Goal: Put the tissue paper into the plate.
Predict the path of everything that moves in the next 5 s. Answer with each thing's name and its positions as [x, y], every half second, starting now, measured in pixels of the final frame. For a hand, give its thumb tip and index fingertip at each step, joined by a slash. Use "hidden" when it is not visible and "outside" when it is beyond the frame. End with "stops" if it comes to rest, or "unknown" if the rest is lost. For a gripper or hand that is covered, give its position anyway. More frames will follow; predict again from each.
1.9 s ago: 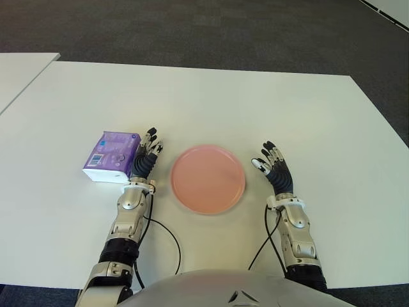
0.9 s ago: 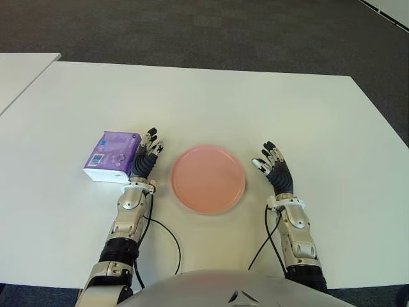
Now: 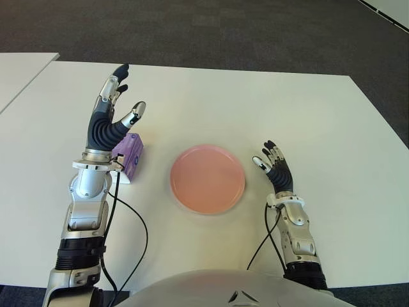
left robot hand: [143, 103]/[127, 65] [131, 98]/[110, 28] [128, 116]/[114, 37] [132, 148]/[132, 78] [113, 164]/[116, 123] [109, 169]/[114, 127] [107, 169]/[112, 130] [107, 168]/[112, 130] [111, 166]/[116, 127] [114, 168]/[120, 130] [118, 170]/[125, 133]
right robot hand: [254, 158]/[269, 141] [251, 157]/[266, 139] [251, 155]/[266, 138] [252, 154]/[267, 138] [249, 153]/[263, 136] stops

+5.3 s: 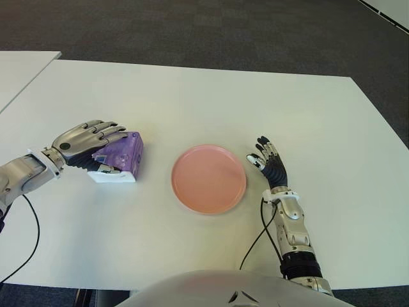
purple tissue pack: [116, 157] [116, 157] [116, 158] [115, 159] [113, 162] [115, 172] [122, 182] [128, 185] [126, 184] [122, 184] [118, 183]
left robot hand: [120, 171]/[127, 134] [121, 172]/[128, 137] [122, 172]/[129, 138] [121, 173]/[127, 139] [118, 177]/[125, 142] [119, 186]/[130, 151] [128, 199]/[141, 163] [136, 204]/[148, 166] [134, 202]/[144, 164] [130, 202]/[139, 163] [124, 198]/[133, 157]

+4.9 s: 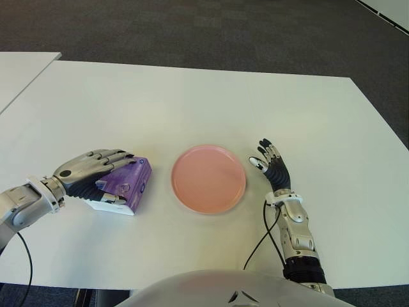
left robot hand: [126, 201]/[135, 161] [118, 187]/[125, 139] [110, 173]/[115, 116] [104, 177]/[109, 113] [115, 205]/[125, 157] [122, 217]/[134, 175] [123, 216]/[135, 174] [123, 209]/[134, 168] [122, 206]/[134, 164] [120, 202]/[130, 161] [123, 201]/[132, 160]

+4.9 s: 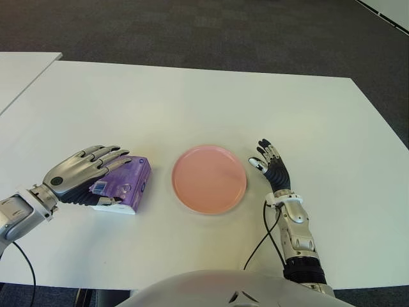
purple tissue pack: [118, 184] [120, 184] [121, 185] [120, 188] [119, 191] [118, 192] [118, 192] [118, 191] [120, 189] [119, 185] [118, 181]
left robot hand: [122, 200]/[131, 160] [125, 202]/[133, 162] [127, 203]/[135, 164] [126, 206]/[135, 167] [120, 205]/[130, 164] [117, 206]/[129, 166] [119, 210]/[131, 175] [120, 215]/[133, 182] [122, 218]/[135, 183] [122, 216]/[134, 181] [121, 213]/[132, 177]

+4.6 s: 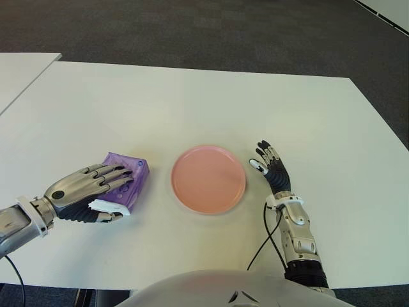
purple tissue pack: [118, 184] [118, 180] [117, 177] [116, 177] [116, 177] [116, 176] [117, 176] [117, 175] [119, 174] [120, 172] [120, 169]
left robot hand: [122, 216]/[133, 180] [120, 212]/[132, 176] [119, 208]/[131, 172] [116, 201]/[127, 162] [114, 198]/[124, 153] [114, 199]/[125, 153] [115, 200]/[126, 155] [117, 201]/[128, 156] [120, 199]/[131, 156] [124, 198]/[134, 157] [126, 195]/[133, 155]

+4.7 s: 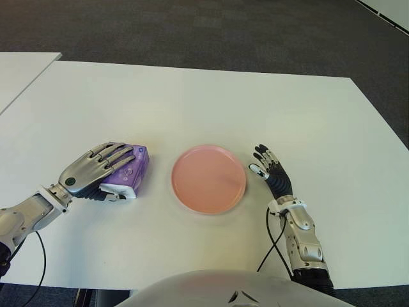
purple tissue pack: [121, 171] [119, 167] [118, 164] [117, 161] [117, 159] [118, 158] [118, 157] [120, 140] [121, 96] [153, 98] [184, 129]
left robot hand: [125, 198]/[135, 157] [126, 193]/[133, 154] [128, 189]/[130, 150] [129, 184]/[128, 148] [132, 180]/[125, 149] [135, 178]/[126, 149] [137, 176]/[127, 148] [139, 156]/[126, 127] [143, 118]/[120, 78] [173, 125]/[154, 78] [197, 153]/[194, 112]

